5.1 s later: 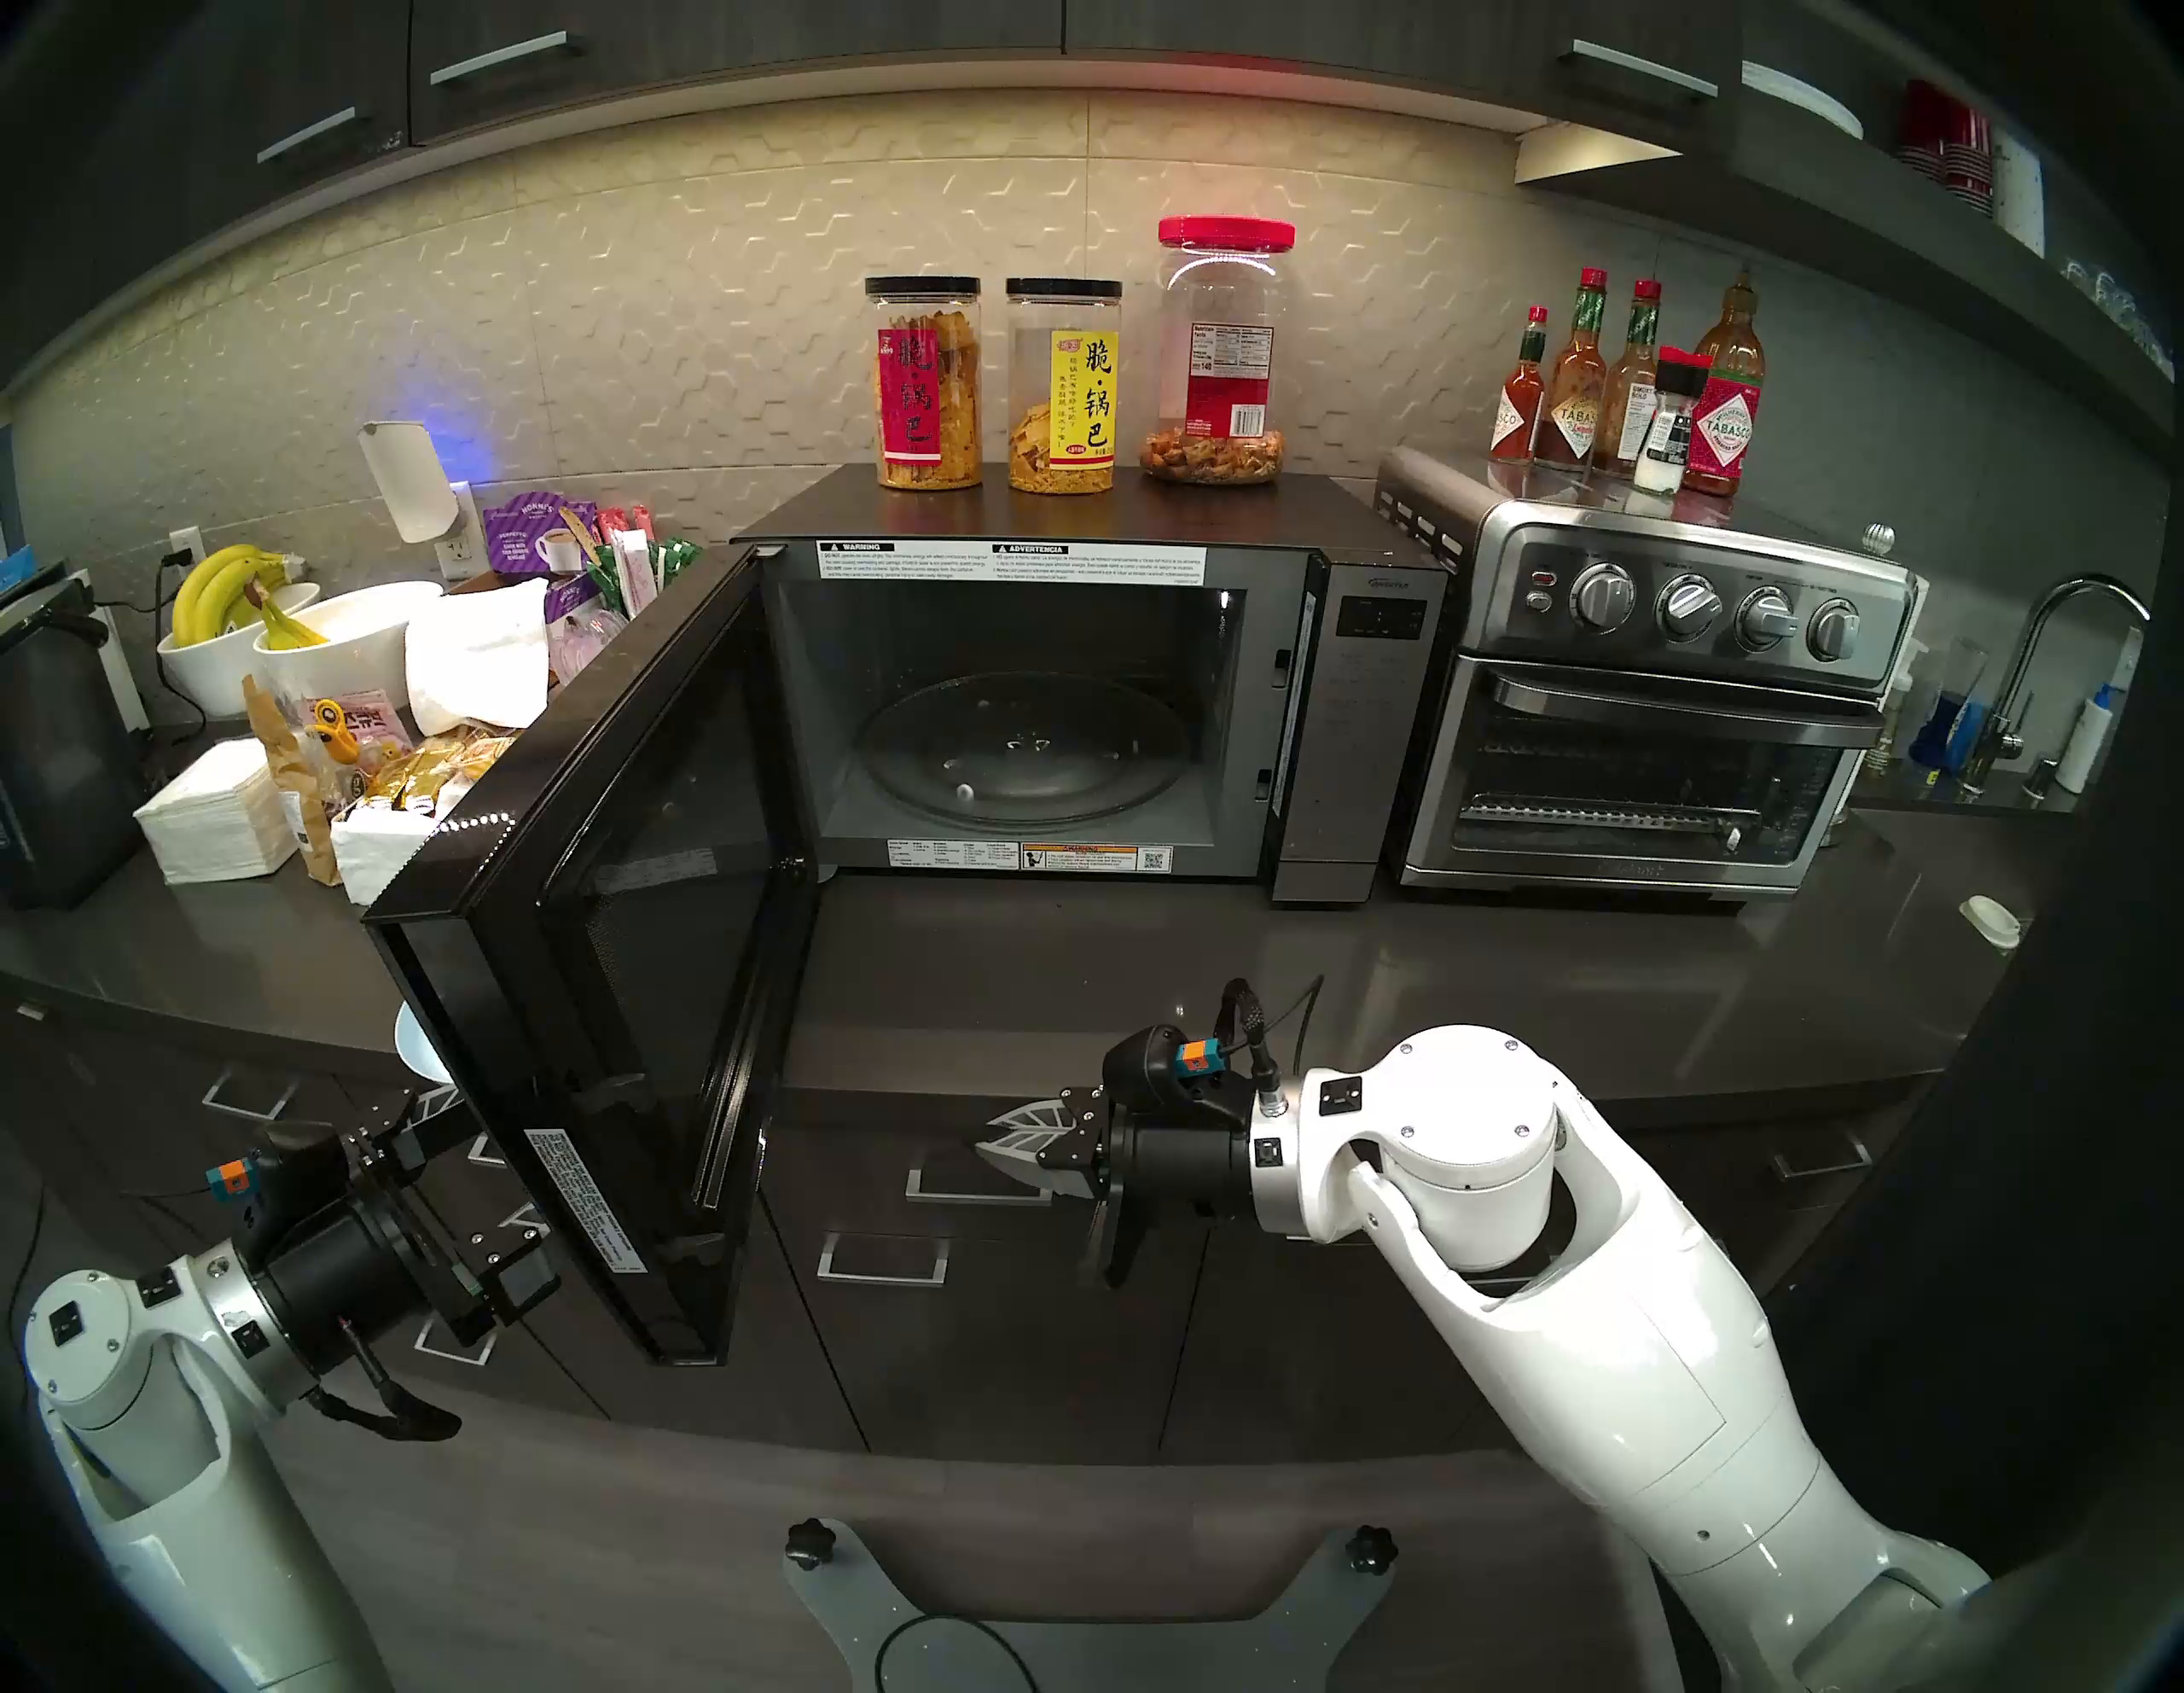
robot's right gripper: (982, 1144)/(980, 1148) (1066, 1108)/(1055, 1139) (1177, 1058)/(1167, 1085) (1226, 1008)/(1215, 1046) (1283, 964)/(1269, 1021) (1315, 966)/(1306, 1029) stops

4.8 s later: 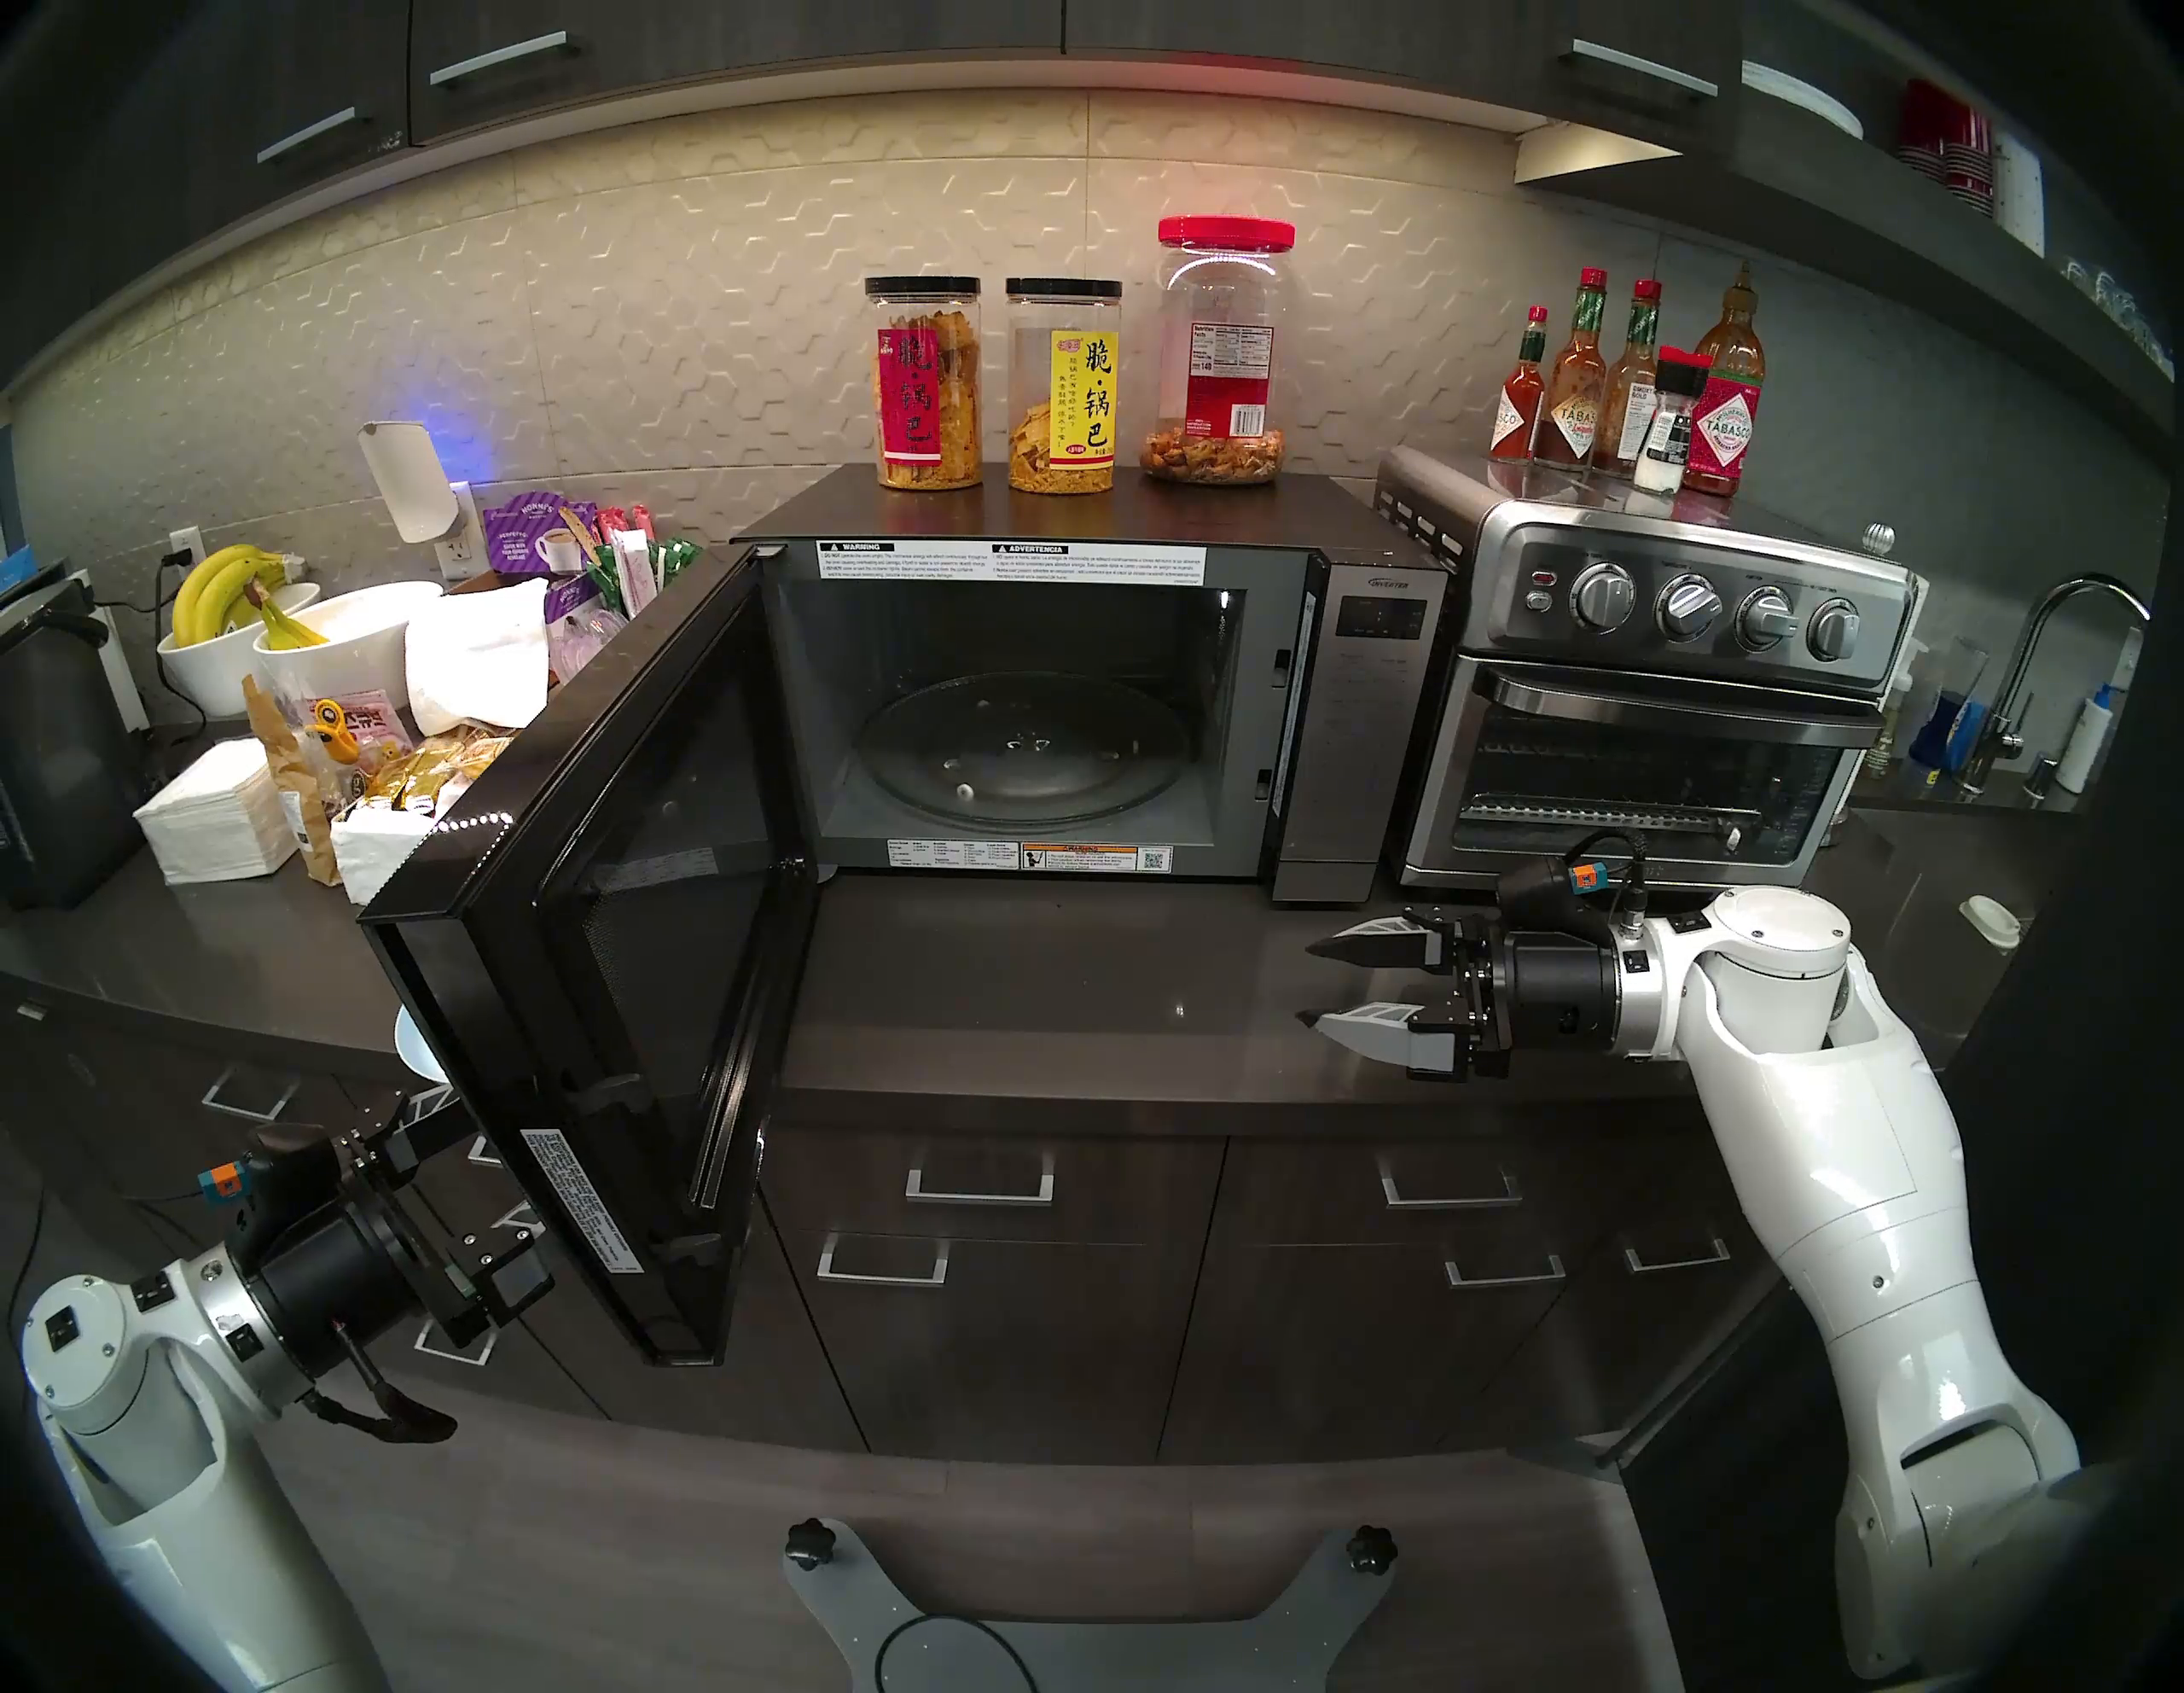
robot's left gripper: (531, 1087)/(610, 1155) (506, 1095)/(588, 1160) (454, 1113)/(537, 1171) (398, 1121)/(476, 1167) (340, 1124)/(411, 1173) (299, 1140)/(360, 1199) (283, 1131)/(334, 1189) (284, 1122)/(332, 1177) (302, 1123)/(347, 1181) (345, 1102)/(386, 1164) (371, 1084)/(408, 1151)

